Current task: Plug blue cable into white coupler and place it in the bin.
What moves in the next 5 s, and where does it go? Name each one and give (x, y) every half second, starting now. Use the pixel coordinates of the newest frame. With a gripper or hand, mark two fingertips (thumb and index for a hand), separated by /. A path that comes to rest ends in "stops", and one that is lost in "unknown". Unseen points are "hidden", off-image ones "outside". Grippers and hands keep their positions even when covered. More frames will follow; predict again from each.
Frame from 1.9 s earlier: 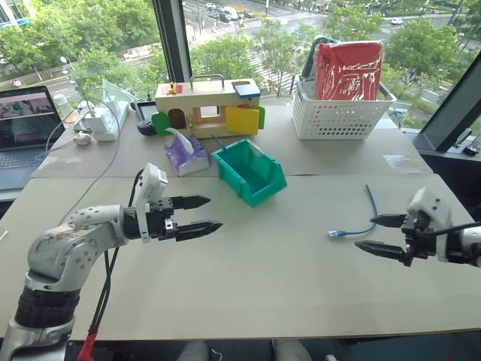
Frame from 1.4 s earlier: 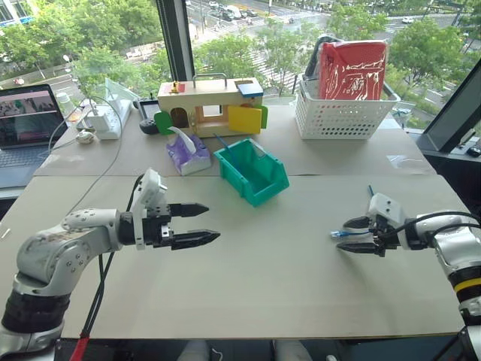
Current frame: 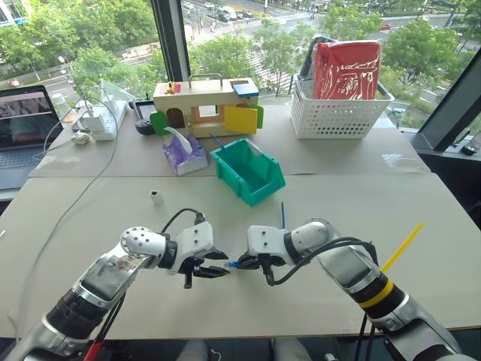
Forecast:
blue ethernet cable: (269, 247) (269, 247) (268, 247) (287, 224) (305, 200) (316, 187) (318, 194) (316, 195) (318, 192) stops
left gripper: (228, 258)/(230, 272) (230, 259)/(230, 270) (232, 262)/(232, 268) (253, 243)/(254, 249) (274, 224)/(276, 230) (287, 212)/(290, 218) (289, 219)/(293, 225) (285, 214)/(294, 234) (157, 156)/(182, 165) (140, 173)/(166, 177) (152, 190)/(167, 191)
right gripper: (238, 262)/(237, 267) (237, 262)/(236, 267) (237, 261)/(235, 268) (260, 243)/(257, 248) (282, 225)/(278, 229) (296, 210)/(291, 212) (296, 212)/(291, 215) (295, 213)/(290, 215) (296, 209)/(291, 211) stops

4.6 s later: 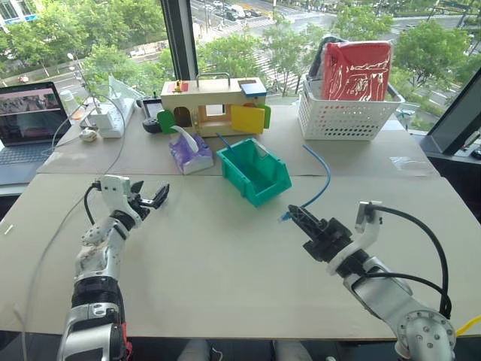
blue ethernet cable: (314, 189) (316, 190) (320, 188) (323, 201) (308, 202) (308, 219) (310, 218) (310, 219) (307, 211) (307, 209) (297, 208)
white coupler: (159, 197) (158, 196) (223, 209) (269, 257) (280, 250) (283, 250) (282, 249) (281, 248) stops
left gripper: (144, 181)/(169, 184) (154, 192)/(167, 193) (225, 207)/(232, 214) (271, 255)/(275, 266) (282, 250)/(285, 259) (283, 250)/(286, 257) (283, 250)/(286, 257) stops
right gripper: (294, 205)/(289, 208) (295, 206)/(289, 208) (299, 206)/(294, 208) (307, 223)/(302, 226) (294, 225)/(288, 227) (291, 235)/(286, 238) (293, 234)/(288, 237) (294, 233)/(289, 236) (292, 232)/(287, 235) (292, 231)/(286, 235) (287, 232)/(281, 235)

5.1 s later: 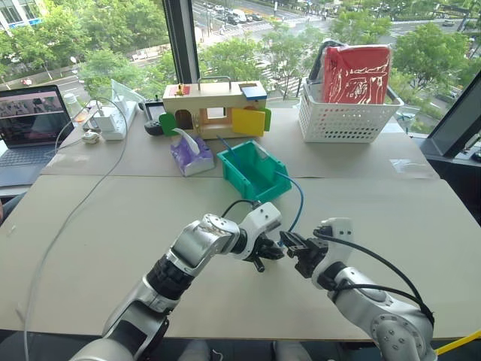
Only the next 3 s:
blue ethernet cable: (295, 208) (292, 210) (287, 212) (296, 193) (316, 161) (275, 138) (247, 154)
white coupler: (277, 247) (276, 250) (272, 253) (280, 237) (297, 209) (274, 180) (259, 185)
left gripper: (280, 247)/(284, 256) (278, 250)/(282, 258) (274, 253)/(278, 260) (264, 242)/(272, 255) (253, 222)/(267, 245) (240, 209)/(260, 232) (199, 194)/(223, 213)
right gripper: (286, 232)/(280, 235) (284, 235)/(278, 237) (280, 237)/(274, 240) (288, 219)/(283, 223) (306, 189)/(302, 194) (277, 160)/(273, 164) (315, 140)/(300, 149)
human hand: outside (11, 183)/(24, 171) (20, 177)/(44, 158) (21, 181)/(41, 163) (21, 182)/(37, 167) (20, 180)/(35, 166) outside

